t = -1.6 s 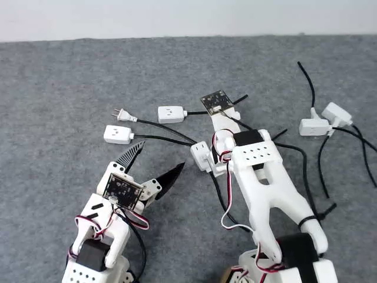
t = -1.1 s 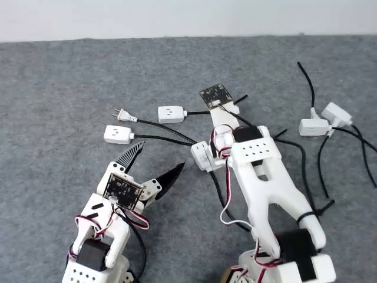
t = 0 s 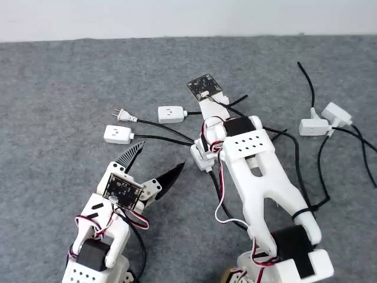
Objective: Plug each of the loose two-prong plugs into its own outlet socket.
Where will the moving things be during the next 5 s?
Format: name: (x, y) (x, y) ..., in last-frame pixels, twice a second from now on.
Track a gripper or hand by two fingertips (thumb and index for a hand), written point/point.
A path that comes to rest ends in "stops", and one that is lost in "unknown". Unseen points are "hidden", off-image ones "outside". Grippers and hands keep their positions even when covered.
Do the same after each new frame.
white socket with inserted plug and black cords: (204, 157) (204, 157) (204, 157) (203, 157) (203, 157) (202, 155) (199, 151) (209, 147) (243, 139) (285, 130) (309, 123)
white socket with inserted plug and black cords: (338, 117) (338, 117) (338, 117) (338, 117) (338, 117) (338, 117) (338, 117) (338, 117) (338, 117) (341, 117) (358, 117)
white two-prong plug with black cord: (286, 189) (286, 189) (286, 189) (286, 189) (286, 189) (286, 189) (286, 189) (283, 189) (278, 189) (280, 189) (285, 189)
right gripper: (208, 148)/(220, 143) (207, 148)/(218, 144) (205, 149)/(217, 144) (203, 152)/(214, 147) (202, 152)/(213, 147) (201, 151)/(211, 147) (198, 147)/(209, 142) (210, 142)/(220, 138) (248, 132)/(258, 130) (294, 125)/(304, 126) (319, 119)/(329, 122)

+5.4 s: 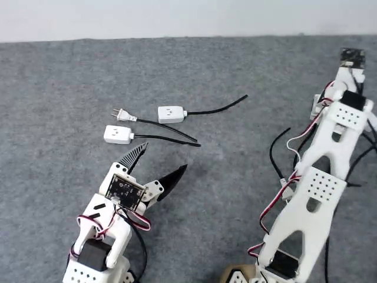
white socket with inserted plug and black cords: (319, 109) (303, 123) hidden hidden hidden (303, 106) stops
left gripper: (148, 142)/(188, 165) (148, 142)/(188, 165) (148, 142)/(188, 165) (148, 142)/(188, 165) (147, 142)/(187, 164) (144, 141)/(185, 162) (114, 148)/(146, 159) (88, 155)/(112, 157) (79, 158)/(100, 158) (70, 161)/(88, 159) (63, 163)/(88, 160)
right gripper: (329, 107)/(339, 110) (306, 115)/(317, 117) (296, 109)/(315, 109) (287, 102)/(313, 102) (270, 110)/(300, 109) (244, 140)/(272, 136) (240, 149)/(268, 144) (236, 157)/(264, 152) (236, 157)/(264, 152) (236, 158)/(264, 152) (244, 156)/(272, 153)

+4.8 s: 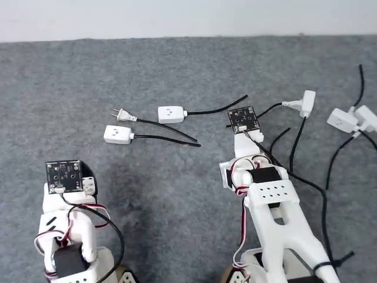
left gripper: (64, 163)/(81, 160) (61, 163)/(97, 159) (60, 162)/(100, 158) (62, 161)/(102, 158) (68, 161)/(107, 159) (70, 165)/(108, 164) stops
right gripper: (236, 158)/(264, 153) (255, 153)/(284, 153) (255, 151)/(284, 151) (251, 153)/(280, 151) (247, 160)/(275, 154) (247, 160)/(275, 154) (238, 155)/(264, 146) (213, 139)/(235, 120) (205, 128)/(223, 107) (201, 137)/(218, 115) (194, 151)/(215, 133)

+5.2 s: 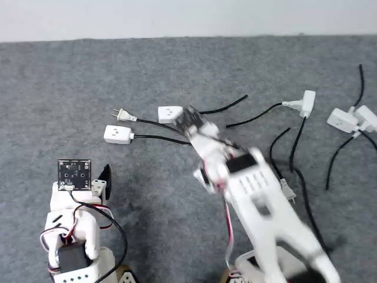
white outlet socket with black cord: (174, 114) (174, 114) (174, 114) (174, 114) (181, 121) (193, 132) (195, 181) (194, 195) stops
white two-prong plug with black cord: (286, 189) (286, 189) (286, 189) (286, 189) (286, 189) (286, 189) (286, 189) (286, 188) (211, 175) (192, 176) (191, 177)
left gripper: (70, 165)/(108, 164) (70, 165)/(108, 164) (71, 163)/(108, 162) (73, 162)/(108, 161) (75, 161)/(110, 159) (78, 161)/(113, 158) stops
right gripper: (194, 154)/(217, 139) (229, 183)/(262, 166) (234, 194)/(266, 178) (238, 204)/(270, 189) (240, 208)/(272, 194) (240, 208)/(272, 194) (240, 208)/(272, 194) (240, 208)/(272, 194) (240, 208)/(272, 194) (240, 208)/(272, 194) (236, 209)/(267, 193)
human hand: outside outside outside (285, 141)/(282, 133) (270, 142)/(267, 135) (247, 143)/(242, 137) (261, 175)/(255, 168) (279, 199)/(276, 190) (270, 163)/(262, 147) outside outside

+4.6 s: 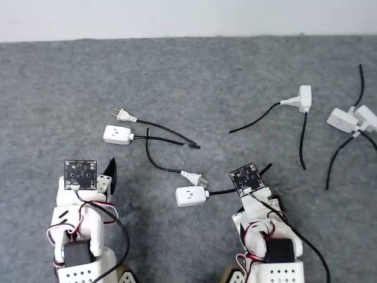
right gripper: (240, 208)/(272, 194) (235, 209)/(266, 193) (231, 210)/(261, 192) (249, 183)/(286, 175) (257, 162)/(299, 149) (232, 153)/(273, 125) (197, 162)/(217, 138) (184, 180)/(197, 158) (183, 183)/(194, 165) (184, 182)/(192, 167) (184, 180)/(190, 170)

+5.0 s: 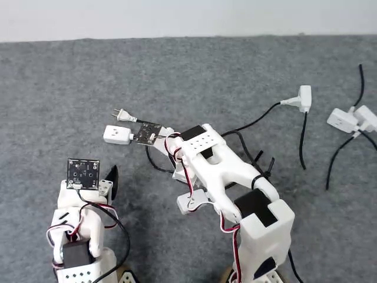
white two-prong plug with black cord: (188, 176) (184, 161) (180, 146) (168, 133) (155, 124) (134, 136) (113, 149) (113, 165) (121, 170) (127, 170) (128, 167)
left gripper: (82, 163)/(116, 165) (85, 163)/(118, 165) (87, 163)/(121, 165) (125, 162)/(157, 174) (154, 160)/(187, 183) (148, 158)/(191, 191) (141, 155)/(194, 199) (135, 158)/(185, 199) (137, 162)/(179, 196) (144, 169)/(193, 210) (146, 174)/(195, 216)
right gripper: (184, 180)/(190, 170) (179, 165)/(185, 155) (174, 150)/(180, 141) (163, 137)/(168, 127) (150, 129)/(155, 119) (131, 142)/(136, 131) (113, 155)/(117, 143) (112, 171)/(116, 158) (120, 176)/(123, 163) (125, 176)/(128, 164) (126, 173)/(130, 161)

